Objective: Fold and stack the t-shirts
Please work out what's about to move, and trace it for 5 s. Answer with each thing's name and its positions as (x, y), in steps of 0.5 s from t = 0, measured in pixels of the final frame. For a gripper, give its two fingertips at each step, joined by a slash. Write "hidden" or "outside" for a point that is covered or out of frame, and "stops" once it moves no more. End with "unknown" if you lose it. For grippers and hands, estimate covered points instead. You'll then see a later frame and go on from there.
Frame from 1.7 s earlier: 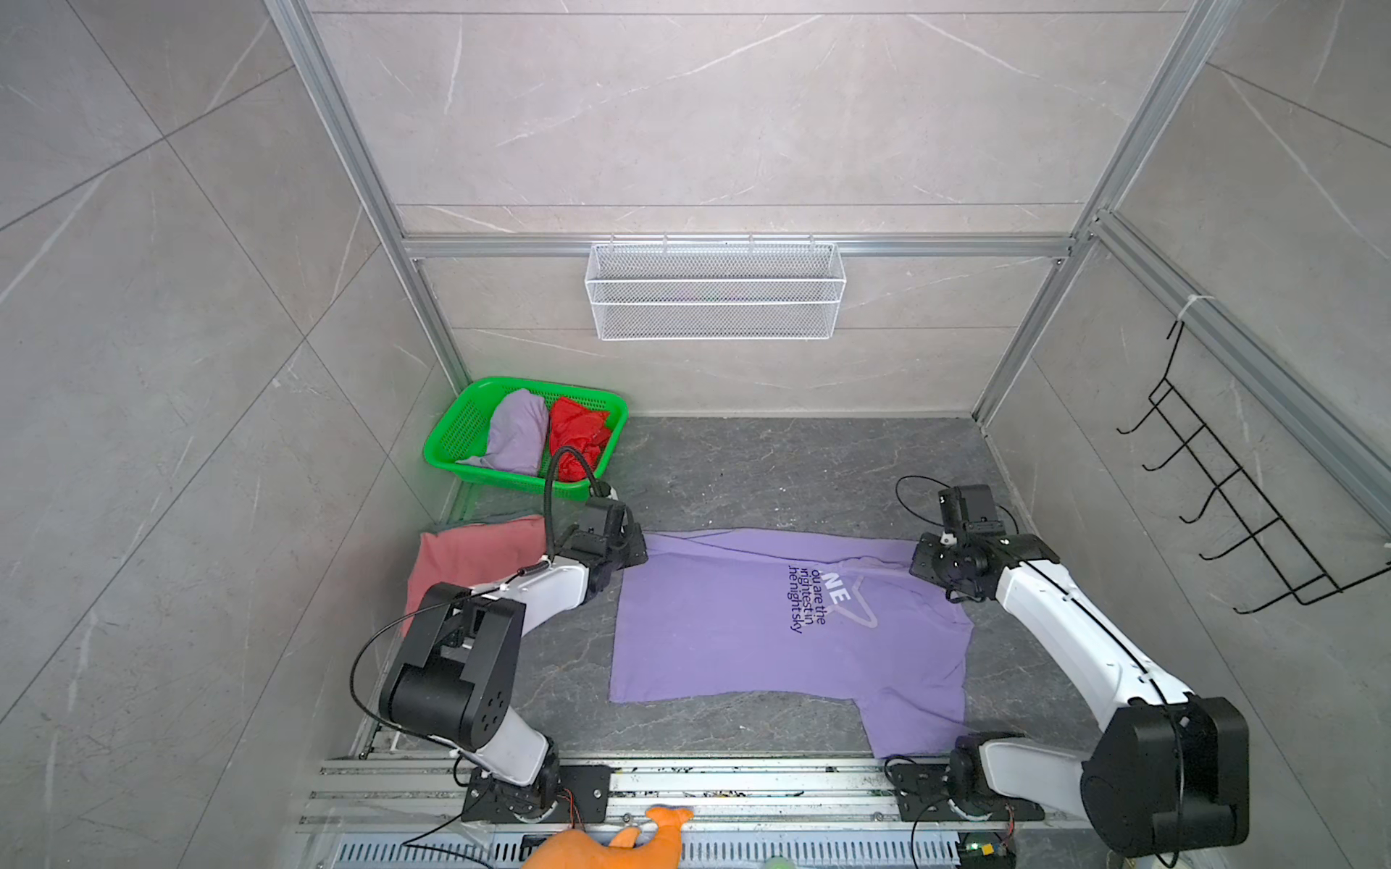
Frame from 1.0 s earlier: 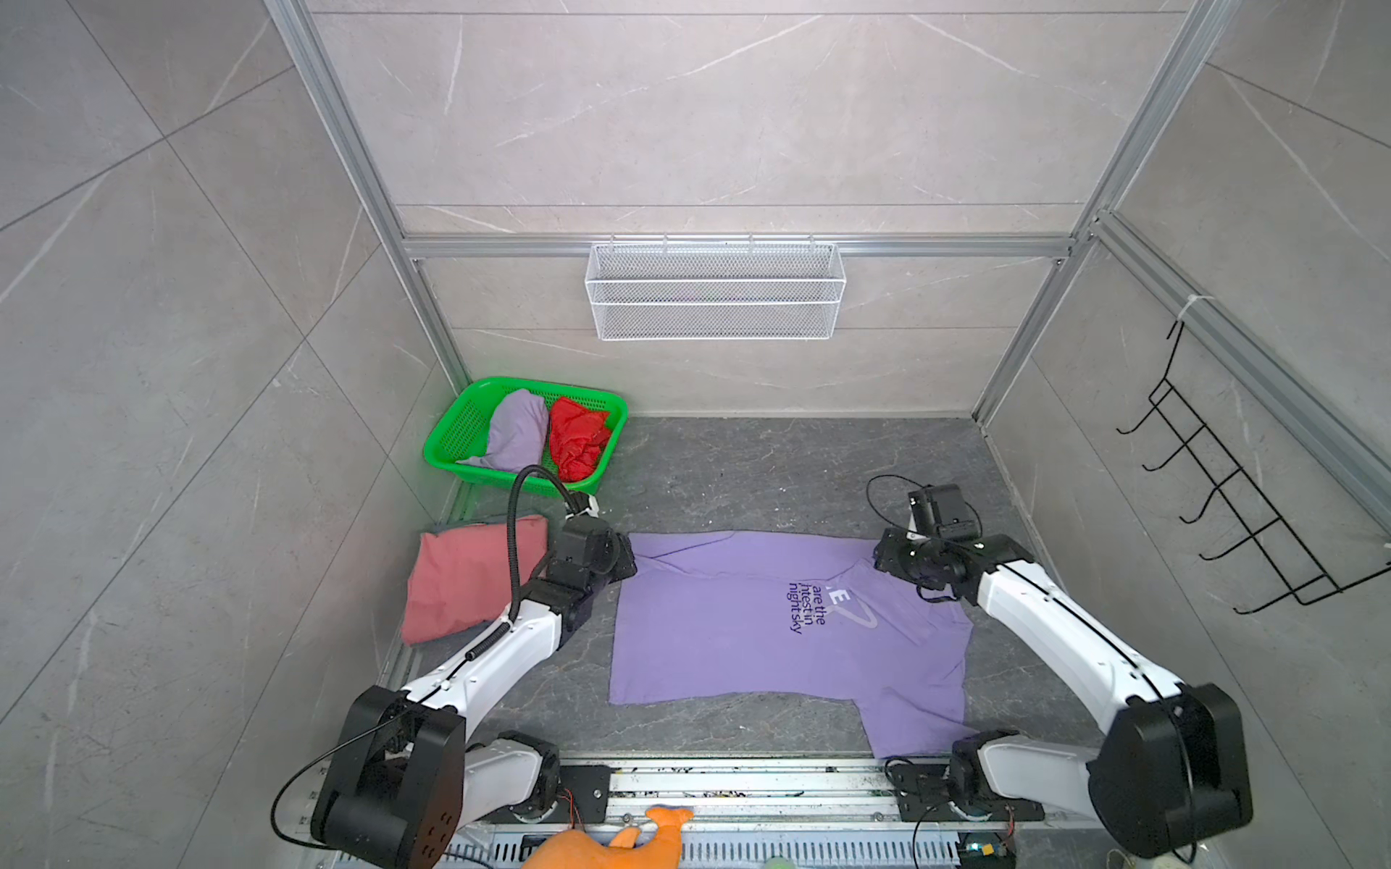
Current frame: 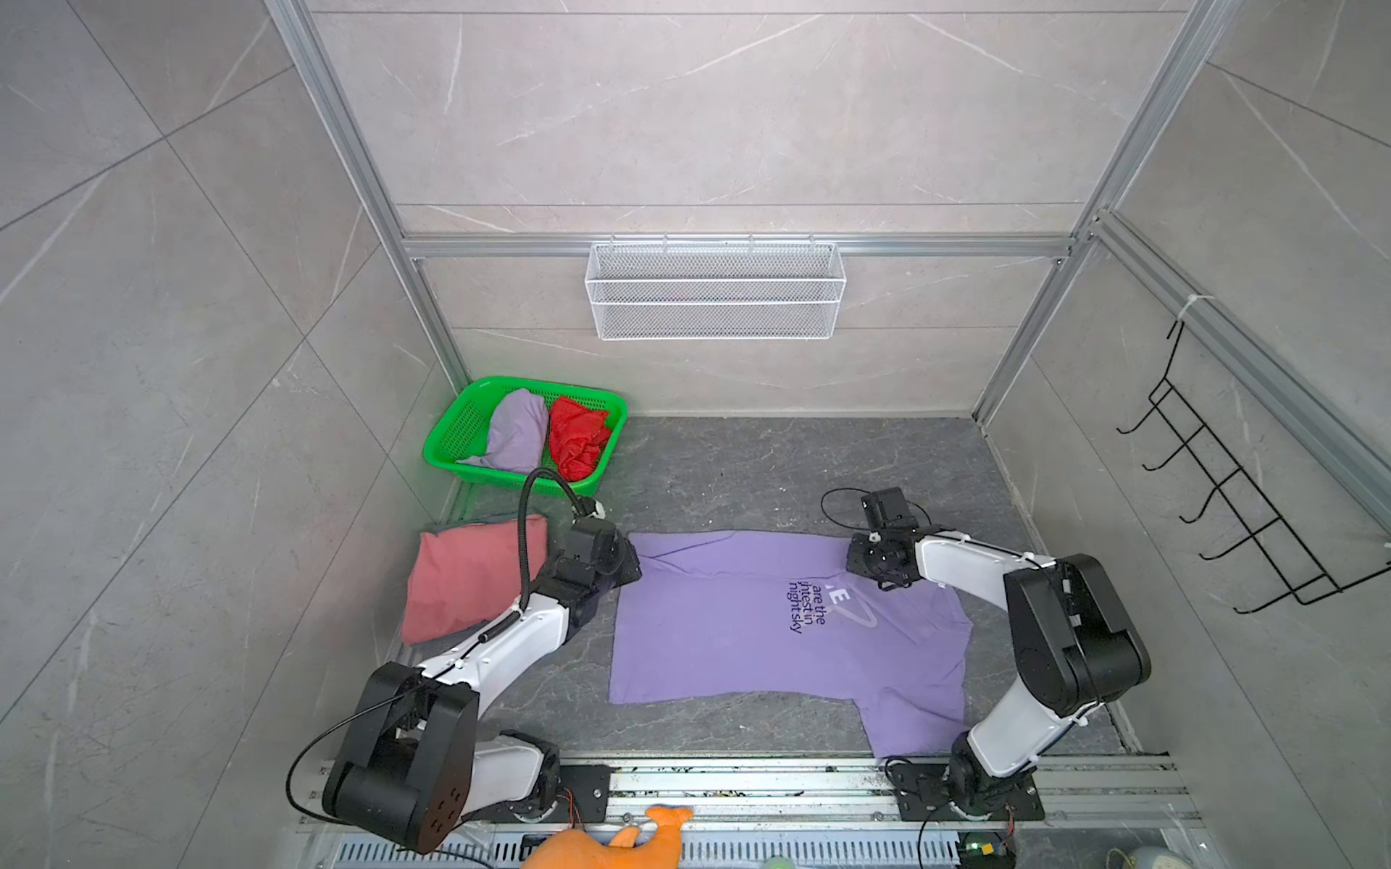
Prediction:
robot's left gripper: (616, 558)/(634, 551) (615, 560)/(637, 551) (629, 582)/(650, 570) (640, 586)/(641, 586) (624, 569)/(633, 568) (627, 564)/(655, 560) (667, 572)/(692, 563) stops
robot's right gripper: (862, 563)/(865, 564) (869, 562)/(871, 563) (871, 576)/(873, 577) (865, 591)/(868, 592) (839, 603)/(849, 605) (828, 584)/(861, 588) (877, 560)/(905, 571) (922, 552)/(951, 570) (924, 546)/(928, 550) (920, 515)/(933, 523) (928, 499)/(954, 517)

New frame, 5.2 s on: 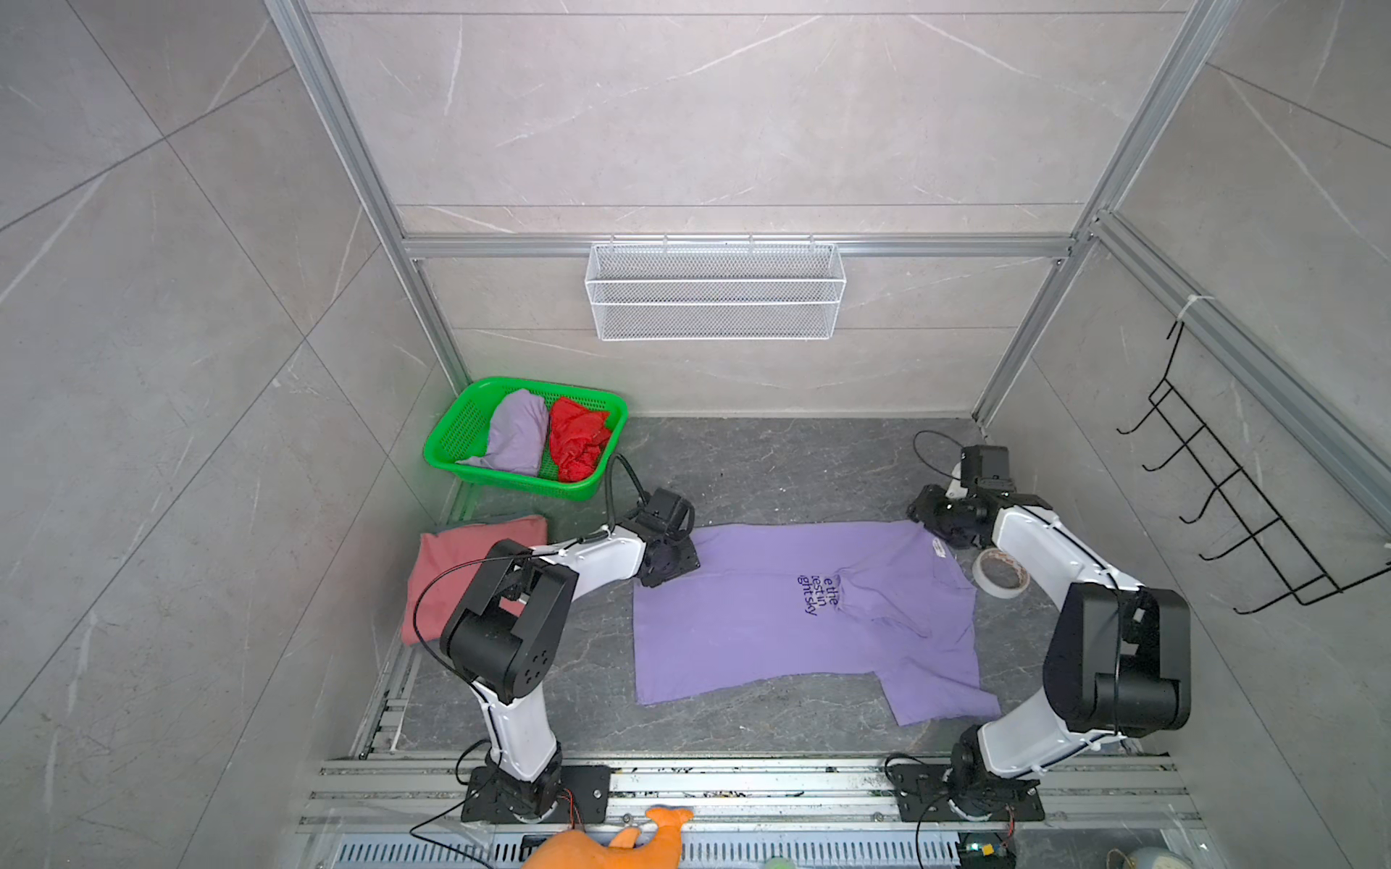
purple printed t-shirt: (811, 608) (804, 596) (793, 569) (785, 547) (785, 547) (785, 547) (785, 547) (784, 547) (782, 542) (781, 529) (776, 516)
robot's left gripper: (668, 571)/(692, 560) (667, 549)/(688, 536) (657, 503)/(676, 491) (647, 501)/(669, 491) (613, 589)/(636, 576) (601, 615)/(622, 602) (613, 601)/(615, 600) (615, 595)/(616, 595) (616, 591)/(616, 591) (631, 532)/(631, 531) (617, 512)/(618, 512)
robot's right gripper: (908, 509)/(934, 526) (873, 544)/(895, 561) (855, 501)/(873, 516) (866, 483)/(888, 500) (915, 538)/(950, 561) (923, 591)/(963, 619) (923, 623)/(958, 649) (912, 637)/(922, 647) (923, 605)/(924, 607) (919, 525)/(921, 526) (913, 492)/(914, 494)

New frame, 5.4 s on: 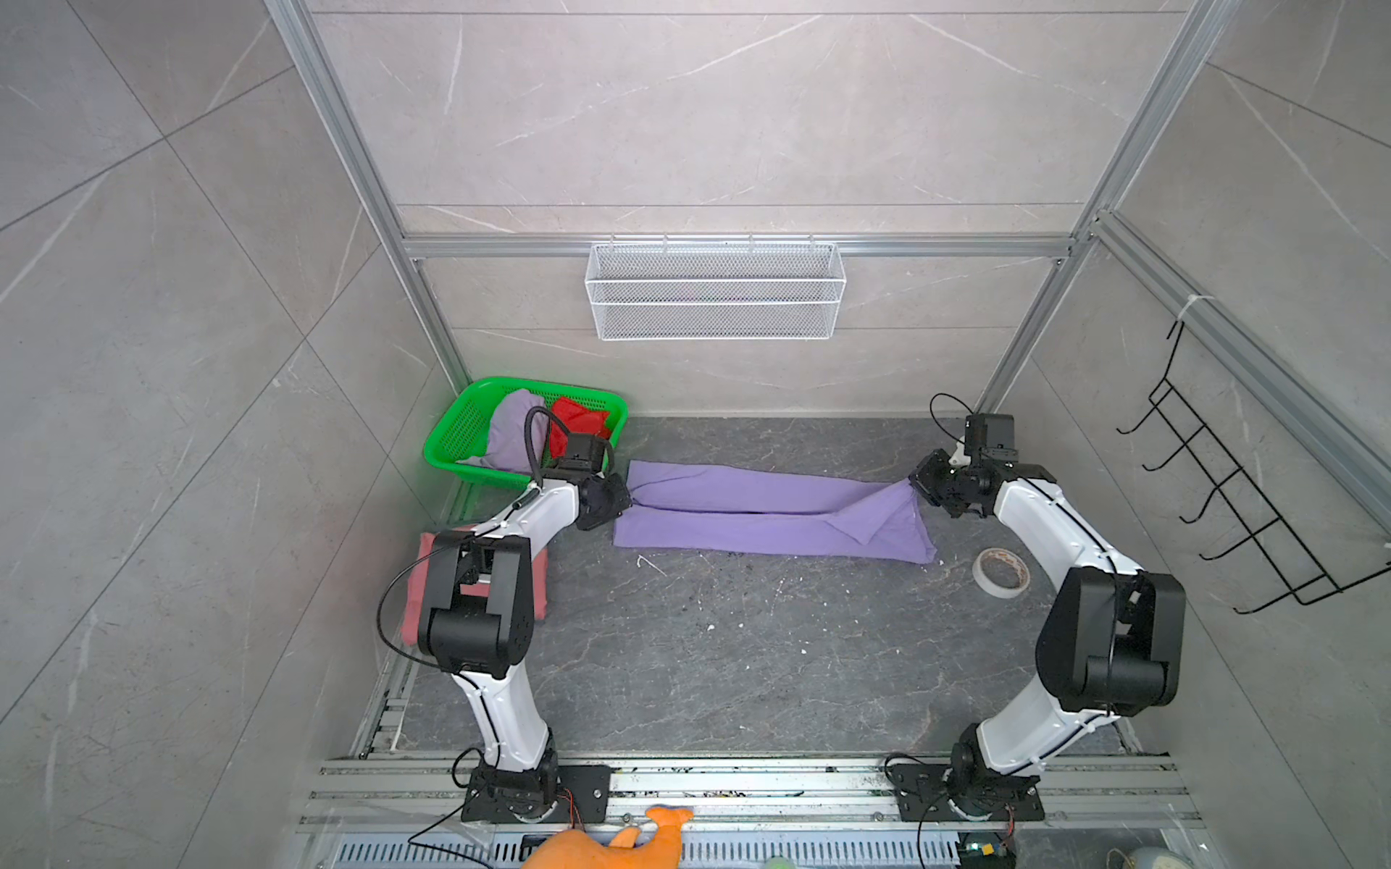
purple printed t-shirt: (776, 513) (776, 513) (776, 513) (776, 513) (776, 513) (776, 513) (776, 513) (776, 513) (778, 513) (775, 534) (766, 560)
robot's left gripper: (618, 508)/(619, 508) (626, 489)/(626, 489) (611, 510)/(633, 499) (639, 506)/(663, 497) (637, 509)/(661, 500) (638, 520)/(662, 511) (642, 531)/(666, 523) (670, 512)/(693, 502) (670, 517)/(692, 506) (686, 476)/(707, 468) (706, 474)/(727, 469)
robot's right gripper: (914, 482)/(915, 483) (903, 482)/(906, 485) (891, 480)/(908, 499) (856, 515)/(874, 532) (851, 524)/(857, 530) (844, 481)/(846, 483) (823, 470)/(841, 483) (834, 472)/(858, 484) (832, 510)/(855, 522) (786, 569)/(810, 580) (733, 610)/(763, 614)

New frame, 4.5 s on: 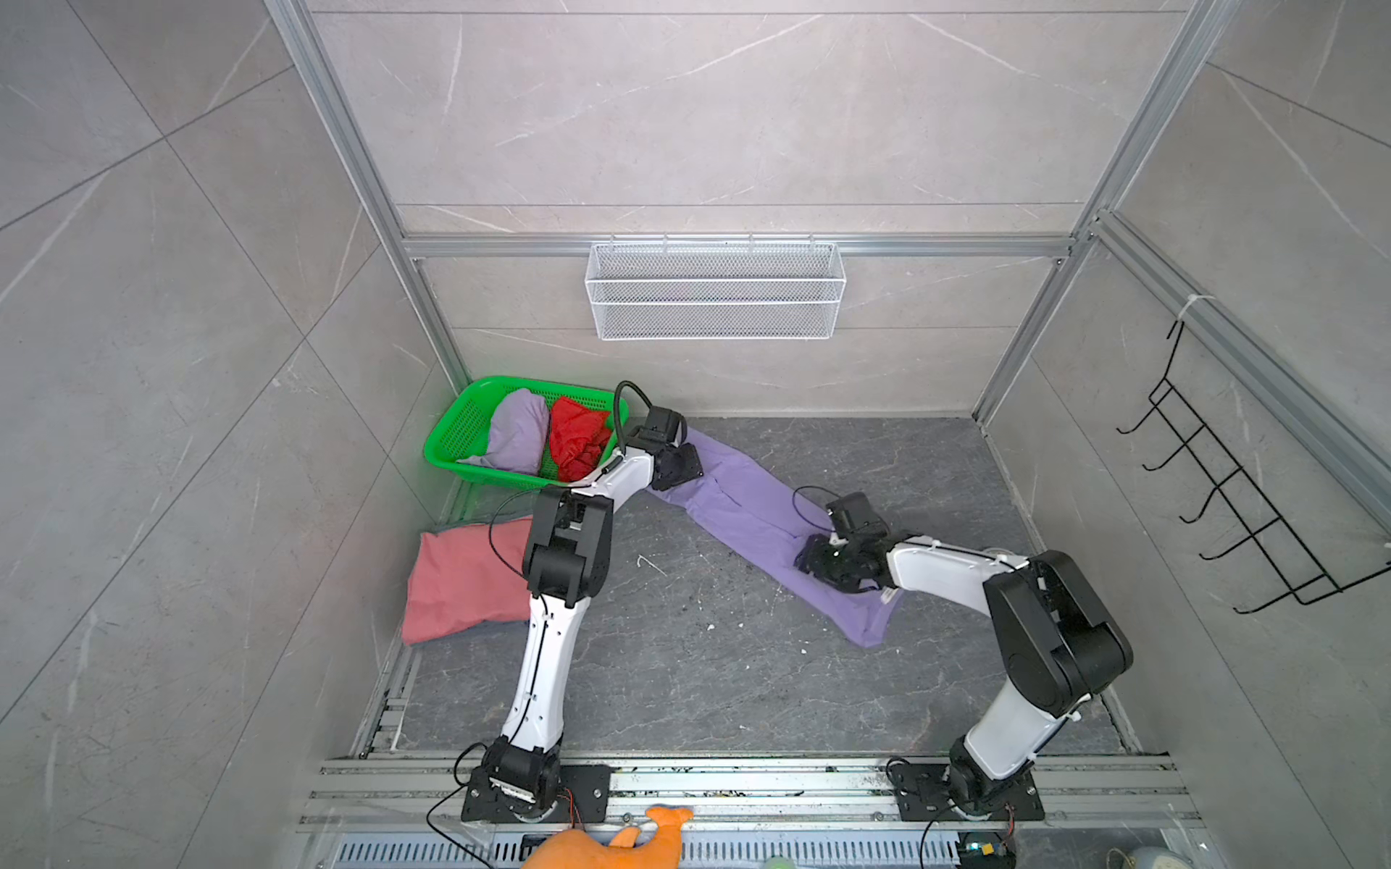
purple printed t-shirt: (776, 532) (766, 558) (761, 574) (763, 573) (767, 571) (767, 571) (767, 571) (767, 569) (766, 558) (763, 537) (760, 512)
robot's left gripper: (683, 478)/(705, 470) (706, 472)/(727, 467) (711, 496)/(734, 489) (736, 481)/(757, 473) (742, 487)/(763, 482) (718, 526)/(742, 521) (720, 671)/(746, 665) (732, 699)/(748, 693) (738, 701)/(739, 701) (733, 588)/(734, 588) (735, 511)/(735, 510)
robot's right gripper: (795, 563)/(819, 575) (732, 610)/(762, 614) (736, 611)/(779, 612) (745, 623)/(787, 624) (755, 620)/(798, 622) (785, 602)/(830, 604) (803, 653)/(842, 660) (812, 680)/(835, 686) (829, 689)/(831, 690) (800, 603)/(803, 603) (784, 515)/(787, 516)

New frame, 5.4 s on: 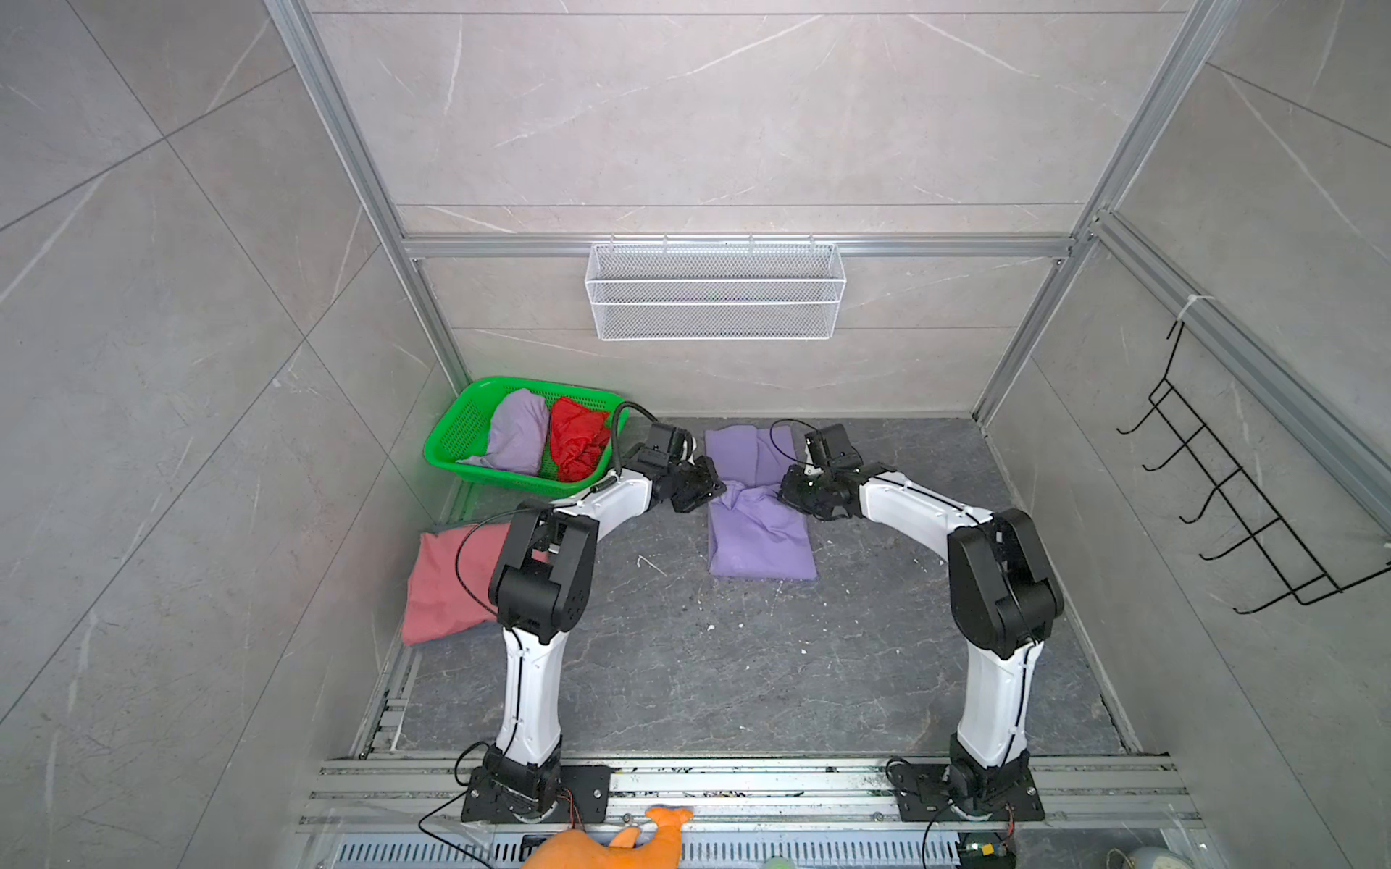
purple printed t-shirt: (759, 504) (756, 500) (756, 500) (756, 500) (755, 500) (748, 516) (759, 564) (763, 574) (761, 524) (764, 505) (756, 551)
robot's left gripper: (725, 489)/(725, 489) (692, 474)/(708, 461) (702, 549)/(734, 533) (702, 570)/(733, 551) (712, 571)/(723, 564) (719, 571)/(720, 570) (730, 652)/(731, 652) (735, 634)/(737, 634) (728, 535)/(729, 534) (739, 503)/(740, 502) (734, 600)/(735, 599)
robot's right gripper: (782, 495)/(785, 496) (784, 478)/(806, 489) (796, 543)/(823, 560) (787, 555)/(812, 578) (780, 552)/(803, 574) (792, 562)/(795, 564) (798, 615)/(803, 617) (808, 629)/(815, 631) (779, 541)/(786, 545) (788, 506)/(793, 510) (789, 598)/(795, 600)

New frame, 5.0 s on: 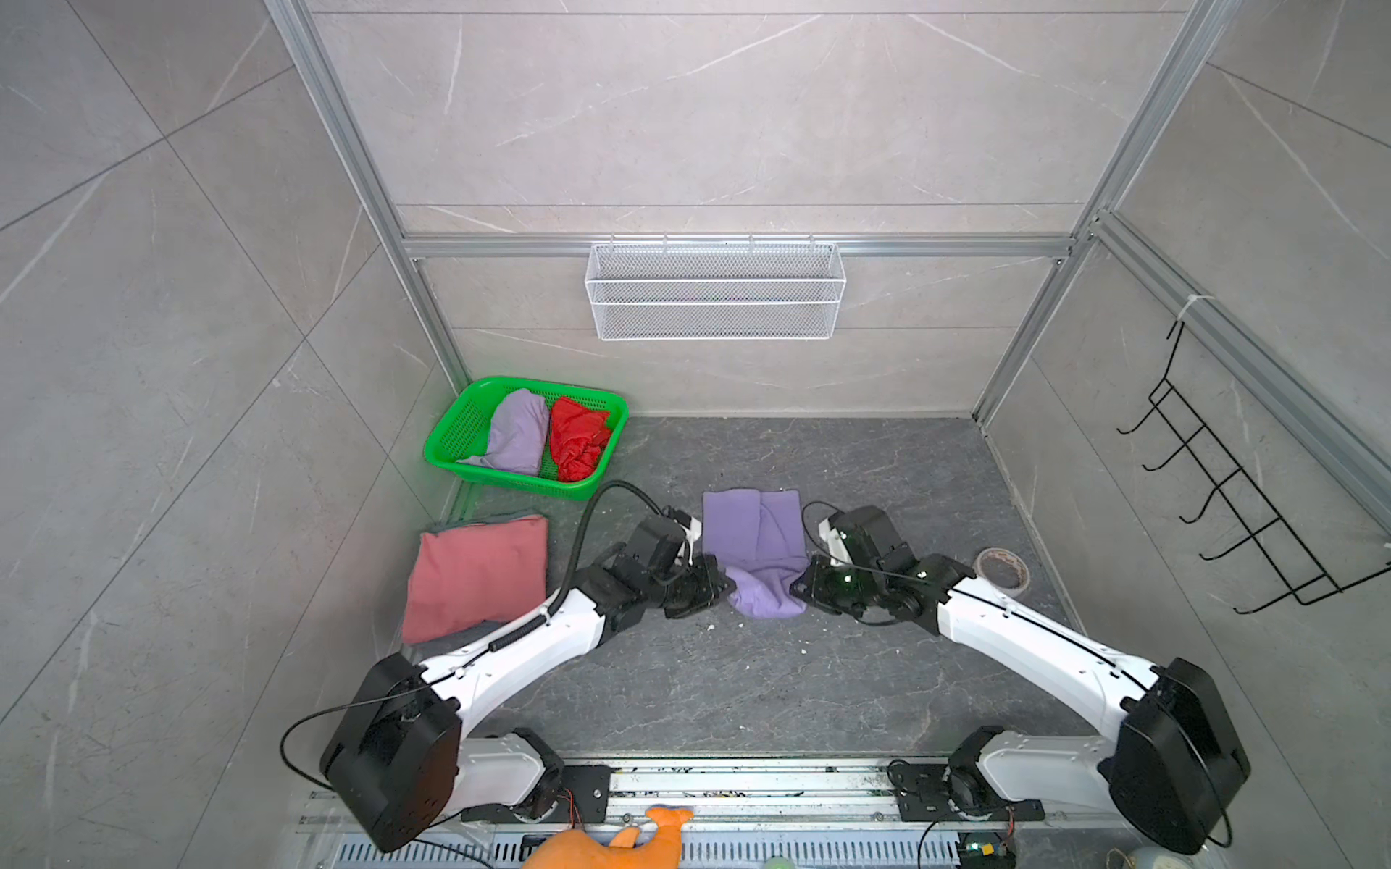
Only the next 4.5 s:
purple printed t-shirt: (756, 550) (752, 571) (741, 547) (741, 545) (741, 542) (741, 541) (741, 541) (743, 538) (742, 518) (739, 499)
robot's left gripper: (733, 590)/(734, 589) (723, 603)/(725, 602) (730, 507)/(731, 506) (709, 505)/(728, 491) (723, 487)/(746, 481) (713, 487)/(731, 486) (726, 502)/(739, 499) (736, 495)/(737, 495) (727, 466)/(728, 466) (715, 462)/(716, 461)
robot's right gripper: (790, 588)/(796, 591) (785, 598)/(793, 601) (784, 513)/(802, 528) (790, 482)/(820, 503) (773, 516)/(804, 531) (778, 516)/(811, 528) (772, 518)/(796, 527) (779, 516)/(785, 517) (783, 480)/(788, 482) (782, 479)/(786, 481)

